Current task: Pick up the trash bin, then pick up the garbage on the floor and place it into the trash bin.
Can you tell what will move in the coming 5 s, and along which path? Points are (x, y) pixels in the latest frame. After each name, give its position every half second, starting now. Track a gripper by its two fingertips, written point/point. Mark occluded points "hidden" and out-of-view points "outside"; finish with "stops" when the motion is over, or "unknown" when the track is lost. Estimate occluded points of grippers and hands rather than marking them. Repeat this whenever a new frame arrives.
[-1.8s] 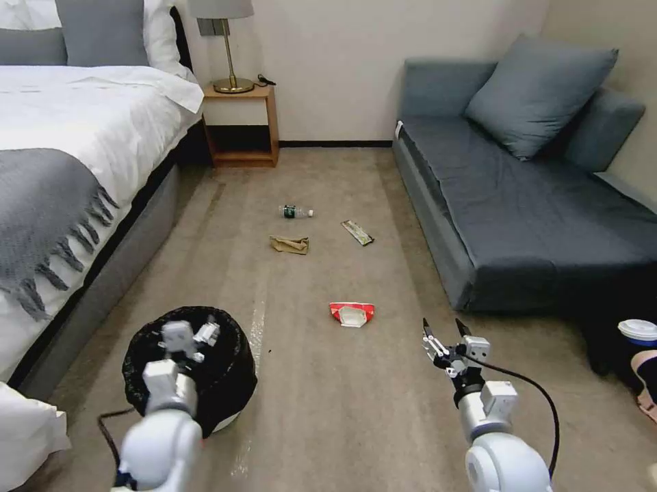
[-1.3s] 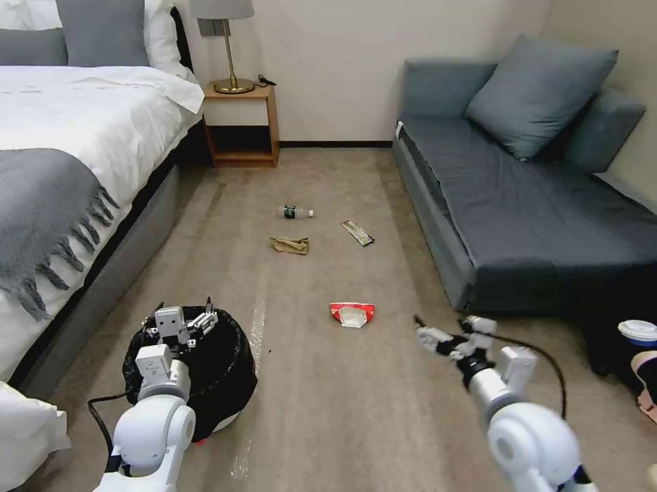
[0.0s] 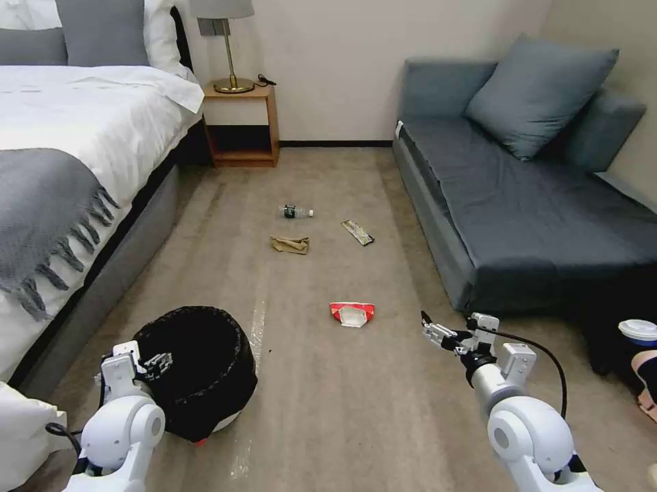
trash bin with black liner: (190, 372) (190, 372) (195, 366) (203, 356) (188, 355) (172, 354) (157, 354) (160, 353) (162, 353) (165, 352) (168, 352)
red and white wrapper: (352, 314) (352, 314) (352, 314) (352, 314) (352, 314) (352, 314) (352, 314) (353, 319) (354, 324) (354, 330) (355, 340)
crumpled brown paper: (289, 245) (289, 245) (289, 245) (289, 245) (289, 245) (289, 245) (289, 245) (289, 248) (289, 252) (289, 256) (288, 262)
long yellow and silver wrapper: (357, 233) (357, 233) (357, 233) (357, 233) (357, 233) (357, 233) (357, 233) (358, 236) (359, 239) (360, 242) (360, 248)
robot's left gripper: (115, 367)/(164, 351) (122, 361)/(165, 346) (142, 357)/(161, 351) (153, 355)/(158, 354) (136, 349)/(142, 348) (120, 339)/(123, 338) (120, 329)/(123, 328) (123, 328)/(126, 327) (126, 329)/(130, 328) stops

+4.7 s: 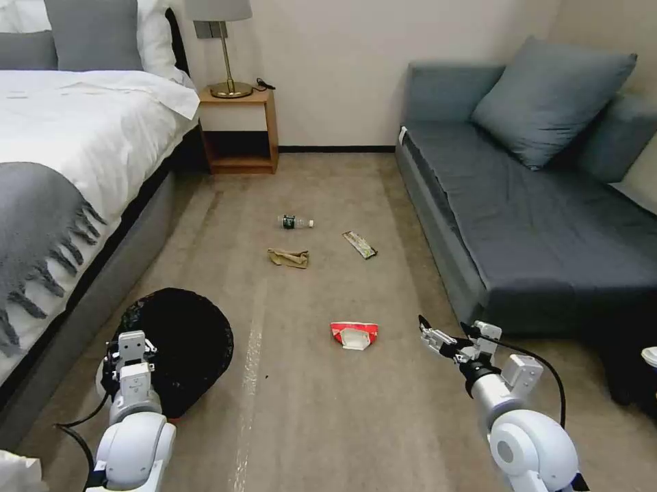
trash bin with black liner: (166, 352) (169, 352) (170, 353) (173, 353) (177, 354) (177, 354) (176, 353) (186, 345) stops
red and white wrapper: (354, 334) (355, 344) (356, 358) (357, 378) (358, 398) (360, 420) (361, 430) stops
crumpled brown paper: (288, 258) (287, 264) (286, 273) (284, 285) (282, 297) (280, 310) (279, 316) stops
long yellow and silver wrapper: (360, 245) (360, 250) (361, 257) (362, 268) (363, 279) (364, 290) stops
robot's left gripper: (129, 328)/(131, 328) (131, 328)/(134, 328) (133, 329)/(135, 329) (137, 329)/(140, 328) (139, 331)/(142, 330) (140, 331)/(142, 330) (138, 328)/(141, 328) (153, 317)/(156, 316) (160, 322)/(163, 322) stops
robot's right gripper: (463, 324)/(422, 317) (461, 325)/(420, 317) (456, 326)/(416, 319) (454, 326)/(415, 320) (451, 329)/(412, 322) (446, 331)/(407, 326) (436, 322)/(399, 328) (411, 345)/(380, 366) (389, 391)/(364, 422) (388, 406)/(365, 438) (380, 416)/(364, 439)

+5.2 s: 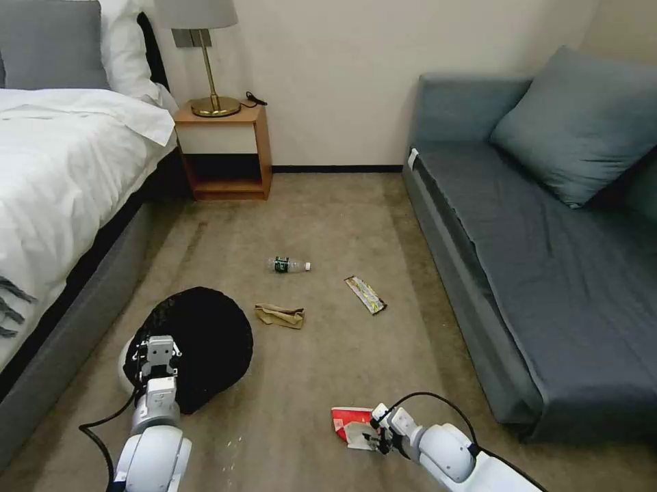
trash bin with black liner: (187, 348) (188, 350) (192, 347) (199, 344) (215, 335) (227, 330) (228, 329) (219, 328) (211, 327) stops
red and white wrapper: (359, 427) (364, 419) (346, 357) (320, 304) (267, 296) (244, 320) (235, 347) (226, 347) (217, 347) (213, 345) (211, 346)
crumpled brown paper: (279, 316) (279, 316) (279, 316) (279, 316) (279, 316) (279, 316) (279, 316) (279, 316) (279, 316) (279, 321) (278, 339)
long yellow and silver wrapper: (365, 295) (365, 295) (365, 295) (365, 295) (365, 295) (365, 295) (365, 295) (365, 295) (365, 295) (367, 299) (369, 314)
robot's left gripper: (156, 324)/(159, 324) (157, 325)/(160, 325) (157, 323)/(160, 323) (164, 321)/(166, 321) (181, 306)/(184, 306) (197, 303)/(199, 304) (193, 303)/(195, 303) (174, 303)/(177, 303) (162, 304)/(165, 304) (169, 300)/(172, 300) (167, 301)/(170, 301)
robot's right gripper: (376, 419)/(365, 434) (371, 423)/(371, 423) (365, 383)/(365, 384) (330, 310)/(329, 310) (261, 306)/(261, 306) (251, 325)/(251, 325) (265, 323)/(251, 333) (318, 295)/(288, 309) (382, 302)/(351, 309) (392, 306)/(361, 310) (395, 307)/(363, 311)

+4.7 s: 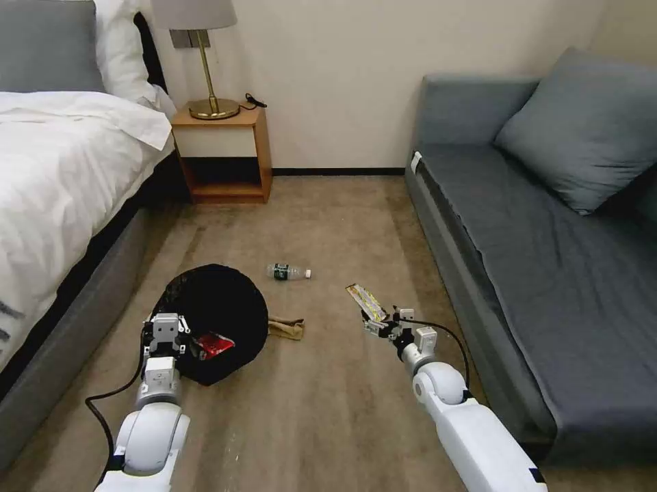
crumpled brown paper: (279, 327) (277, 347) (273, 371) (269, 398) (264, 432) (261, 463) stops
long yellow and silver wrapper: (368, 303) (369, 320) (372, 341) (376, 365) (380, 393) (384, 419) stops
robot's right gripper: (395, 307)/(363, 311) (394, 309)/(363, 313) (395, 311)/(364, 315) (396, 314)/(365, 319) (398, 316)/(366, 322) (393, 316)/(362, 325) (361, 305)/(334, 323) (333, 354)/(316, 387) (306, 401)/(292, 442) (284, 430)/(272, 477) (266, 439)/(255, 488)

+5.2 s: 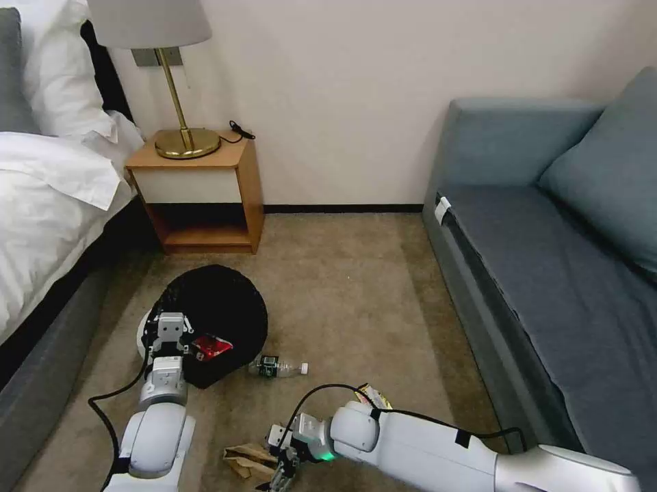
trash bin with black liner: (204, 326) (206, 323) (208, 324) (205, 326) (204, 326) (210, 325) (219, 319) (225, 315) (222, 316) (211, 320) (213, 321)
red and white wrapper: (211, 346) (212, 343) (215, 344) (211, 347) (210, 347) (215, 345) (224, 338) (231, 334) (228, 335) (217, 339) (218, 339)
crumpled brown paper: (261, 465) (260, 463) (265, 460) (270, 438) (292, 347) (282, 285) (249, 277) (237, 292) (233, 314) (221, 327) (223, 328)
robot's left gripper: (172, 299)/(175, 299) (173, 297)/(175, 297) (175, 298)/(177, 298) (172, 300)/(175, 300) (169, 300)/(172, 300) (175, 300)/(178, 300) (185, 294)/(188, 294) (187, 291)/(190, 291) (190, 293)/(192, 293) (174, 293)/(177, 293) (179, 296)/(182, 296)
robot's right gripper: (266, 439)/(256, 489) (277, 439)/(272, 479) (284, 450)/(283, 465) (285, 448)/(285, 449) (309, 374)/(309, 374) (315, 285)/(315, 285) (254, 281)/(254, 281) (254, 299)/(252, 301) (266, 297)/(248, 314) (313, 291)/(287, 318) (372, 346)/(346, 370)

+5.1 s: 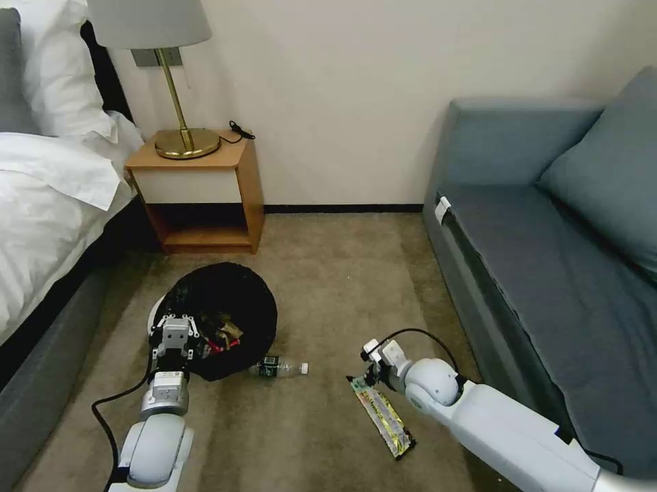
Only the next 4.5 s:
long yellow and silver wrapper: (385, 421) (385, 421) (385, 421) (385, 421) (383, 421) (384, 420) (351, 371) (310, 310) (268, 310) (235, 324)
robot's right gripper: (373, 352)/(347, 376) (387, 385)/(362, 409) (388, 392)/(364, 416) (392, 396)/(368, 420) (387, 402)/(370, 419) (379, 410)/(375, 414) (362, 380)/(362, 380) (299, 290)/(298, 290) (238, 289)/(238, 290) (229, 312)/(228, 313)

